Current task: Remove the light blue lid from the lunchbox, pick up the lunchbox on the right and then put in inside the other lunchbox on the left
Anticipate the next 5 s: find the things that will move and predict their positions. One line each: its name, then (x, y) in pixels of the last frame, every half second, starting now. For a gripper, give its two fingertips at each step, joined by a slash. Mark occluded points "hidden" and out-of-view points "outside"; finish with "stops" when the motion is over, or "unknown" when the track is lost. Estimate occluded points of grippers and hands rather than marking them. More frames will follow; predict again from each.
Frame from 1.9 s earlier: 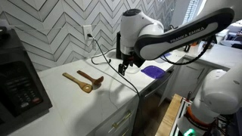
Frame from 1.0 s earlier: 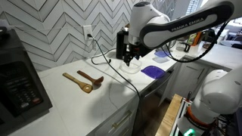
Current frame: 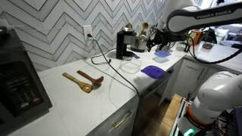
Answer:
gripper: (159, 50)/(149, 51) (161, 49)/(150, 51) (171, 47)/(160, 46) (175, 48)/(165, 46) (175, 48)/(166, 45) (176, 49)/(167, 47) (178, 53)/(169, 51) (175, 54)/(167, 51) (175, 55)/(167, 51) (173, 56)/(166, 53) (171, 56)/(165, 52)

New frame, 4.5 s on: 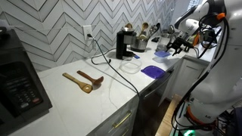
light blue lid: (163, 54) (162, 54) (162, 54) (162, 54) (162, 54) (162, 54) (162, 54) (161, 54) (161, 54) (159, 53) (157, 53)
small clear lunchbox: (161, 58) (161, 58) (161, 58) (160, 58) (160, 58) (160, 58) (160, 58) (160, 58) (160, 58) (157, 57) (156, 57)
gripper: (172, 56)/(166, 53) (171, 56)/(165, 52) (170, 55)/(166, 53) (171, 55)/(165, 52) (173, 54)/(166, 50) (172, 56)/(166, 52) (170, 55)/(166, 52) (169, 54)/(167, 52) (169, 54)/(167, 53) (167, 53)/(167, 53) (166, 52)/(166, 51)

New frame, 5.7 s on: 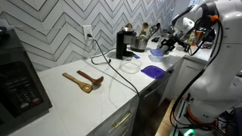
light blue lid: (157, 53) (157, 53) (157, 53) (156, 52) (156, 52) (155, 50) (156, 48) (165, 51) (171, 54) (171, 58) (169, 60)
gripper: (165, 53)/(160, 49) (163, 53)/(159, 50) (163, 53)/(158, 50) (162, 53)/(159, 51) (160, 53)/(160, 52) (160, 52)/(159, 51) (160, 48)/(159, 48) (170, 49)/(169, 49) (179, 55)/(178, 54) (177, 59)/(177, 58) (176, 60)/(172, 58)

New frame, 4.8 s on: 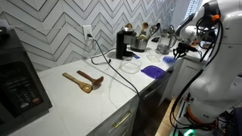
small clear lunchbox: (154, 56) (154, 56) (154, 56) (154, 56) (153, 56) (150, 56) (148, 55) (145, 54) (141, 53) (138, 52) (136, 52)
gripper: (176, 60)/(174, 59) (175, 56)/(169, 54) (170, 52)/(162, 51) (165, 56)/(159, 56) (160, 57)/(158, 57) (157, 56)/(157, 56) (157, 56)/(156, 55) (148, 54)/(148, 54) (145, 54)/(145, 54) (145, 54)/(144, 54) (142, 53)/(141, 53)

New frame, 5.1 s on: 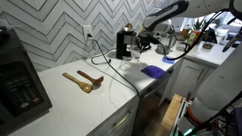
small clear lunchbox: (135, 52) (132, 54) (129, 57) (127, 58) (127, 58) (126, 58) (128, 60) (129, 61) (130, 62) stops
gripper: (141, 53)/(140, 53) (138, 56)/(138, 56) (134, 59)/(134, 58) (132, 60)/(132, 60) (132, 59)/(132, 59) (131, 60)/(131, 59) (133, 62)/(132, 61) (134, 62)/(133, 62) (135, 63)/(134, 62) (137, 64)/(133, 60) (140, 62)/(131, 57)

